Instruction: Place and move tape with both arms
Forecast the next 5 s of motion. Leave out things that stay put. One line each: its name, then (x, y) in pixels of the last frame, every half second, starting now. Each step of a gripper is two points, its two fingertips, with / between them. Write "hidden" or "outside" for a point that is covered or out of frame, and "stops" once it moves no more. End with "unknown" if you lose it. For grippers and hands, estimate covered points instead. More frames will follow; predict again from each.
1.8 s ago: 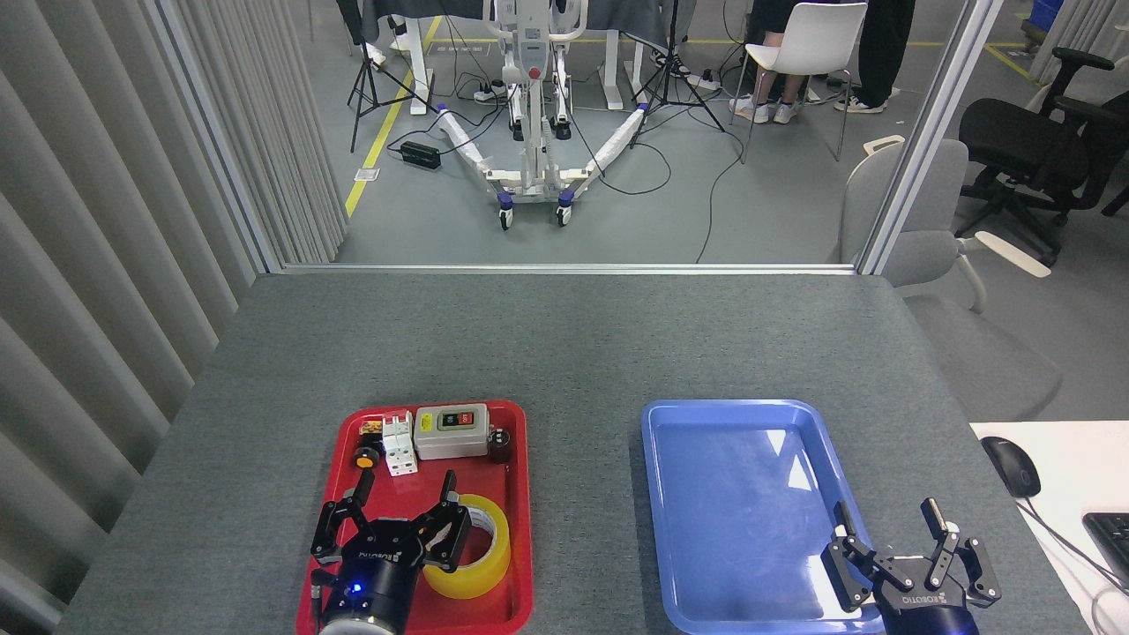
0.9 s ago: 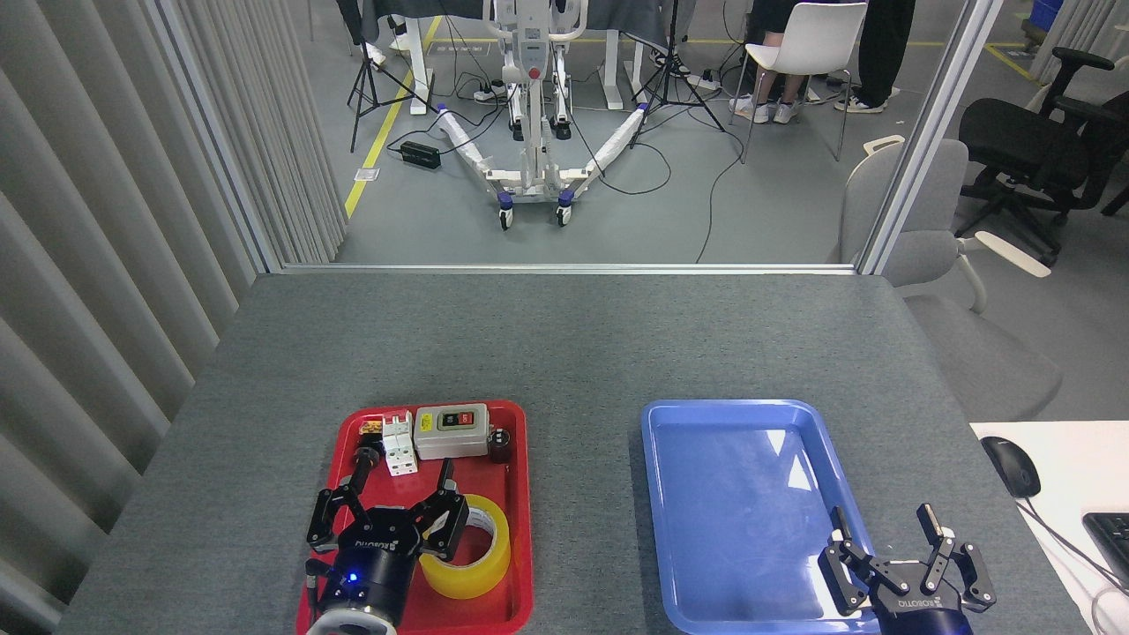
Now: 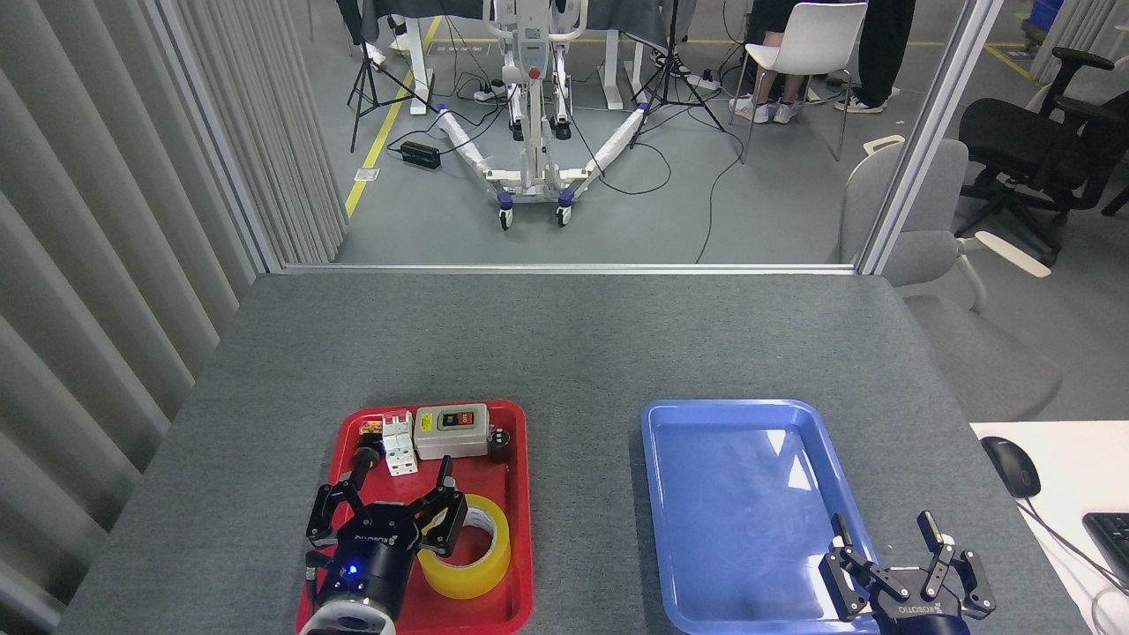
yellow tape roll: (464, 547) (464, 547) (464, 547) (464, 547) (464, 547) (464, 547) (464, 547) (458, 540) (445, 516) (504, 485) (608, 518)
robot's left gripper: (368, 452)/(443, 454) (386, 495)/(455, 493) (354, 468)/(423, 472) (356, 479)/(425, 479) (373, 506)/(443, 500) (384, 518)/(452, 514) (382, 537)/(444, 533) (401, 531)/(422, 531) (400, 499)/(400, 499) (499, 485)/(499, 485) (629, 533)/(629, 533)
robot's right gripper: (920, 513)/(839, 515) (915, 513)/(835, 515) (911, 510)/(832, 512) (911, 513)/(832, 515) (914, 520)/(834, 522) (914, 525)/(835, 526) (918, 530)/(839, 532) (914, 532)/(836, 534) (912, 532)/(834, 534) (910, 532)/(831, 535) (862, 501)/(797, 516)

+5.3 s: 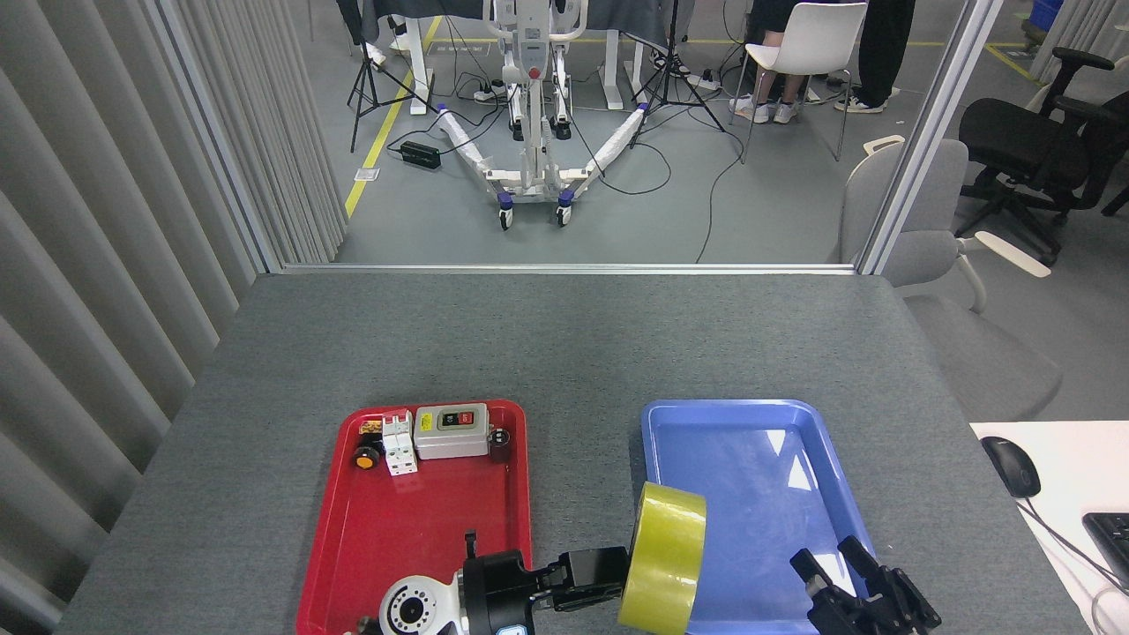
yellow tape roll: (663, 559) (665, 583) (658, 601) (653, 600) (651, 598) (646, 595) (640, 590) (632, 588) (621, 585) (611, 585) (666, 568)
robot's left gripper: (669, 559)/(669, 559) (671, 586)/(671, 586) (667, 607)/(667, 607) (662, 605)/(662, 605) (660, 604)/(660, 604) (658, 604)/(658, 604) (652, 598)/(652, 598) (636, 602)/(642, 589) (614, 587)/(619, 568) (580, 557)/(586, 537) (499, 482)/(522, 472)
robot's right gripper: (845, 543)/(802, 558) (826, 559)/(790, 608) (748, 533)/(715, 596) (716, 524)/(684, 591) (671, 523)/(641, 580) (656, 516)/(631, 563) (638, 523)/(625, 547) (627, 529)/(618, 547) (622, 529)/(612, 547) (610, 533)/(599, 550) (674, 519)/(663, 531)

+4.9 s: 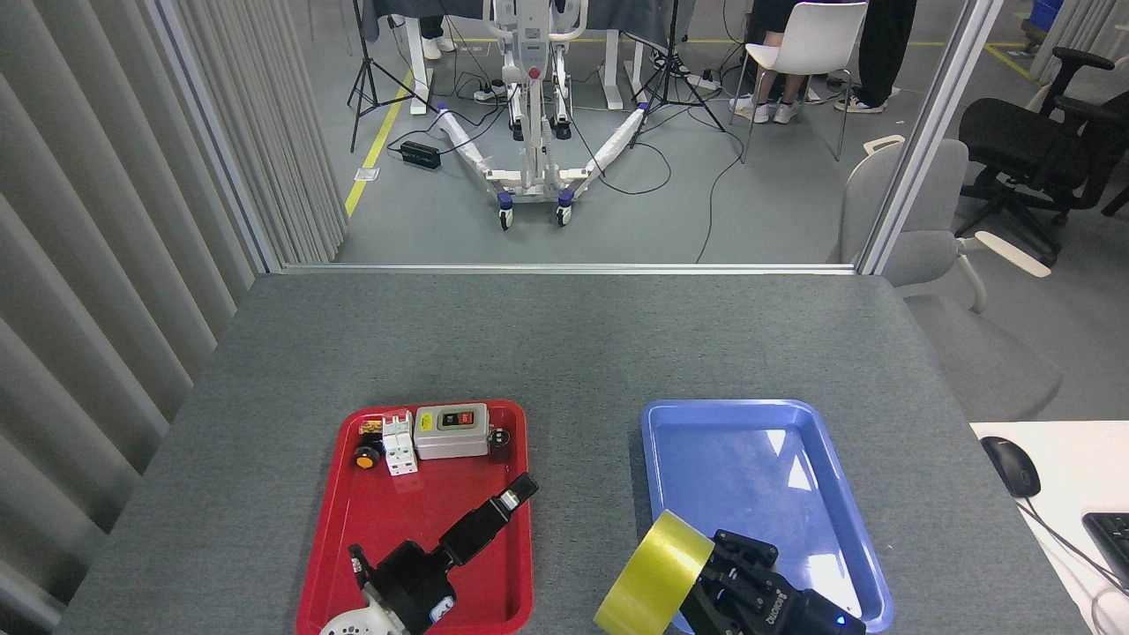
yellow tape roll: (654, 577) (725, 521) (793, 482) (771, 487) (762, 473) (748, 480) stops
robot's left gripper: (516, 494)/(532, 479) (430, 473)/(500, 481) (393, 461)/(470, 466) (327, 460)/(404, 460) (333, 462)/(410, 467) (332, 463)/(408, 468) (330, 465)/(407, 470) (330, 465)/(407, 469) (329, 468)/(406, 472) (329, 468)/(406, 472) (317, 468)/(394, 470)
robot's right gripper: (661, 527)/(650, 541) (742, 485)/(729, 491) (823, 476)/(807, 473) (808, 489)/(791, 486) (802, 481)/(778, 475) (794, 485)/(763, 477) (790, 488)/(754, 480) (843, 474)/(777, 467) (896, 450)/(813, 454) (959, 505)/(871, 509) (971, 516)/(885, 516)

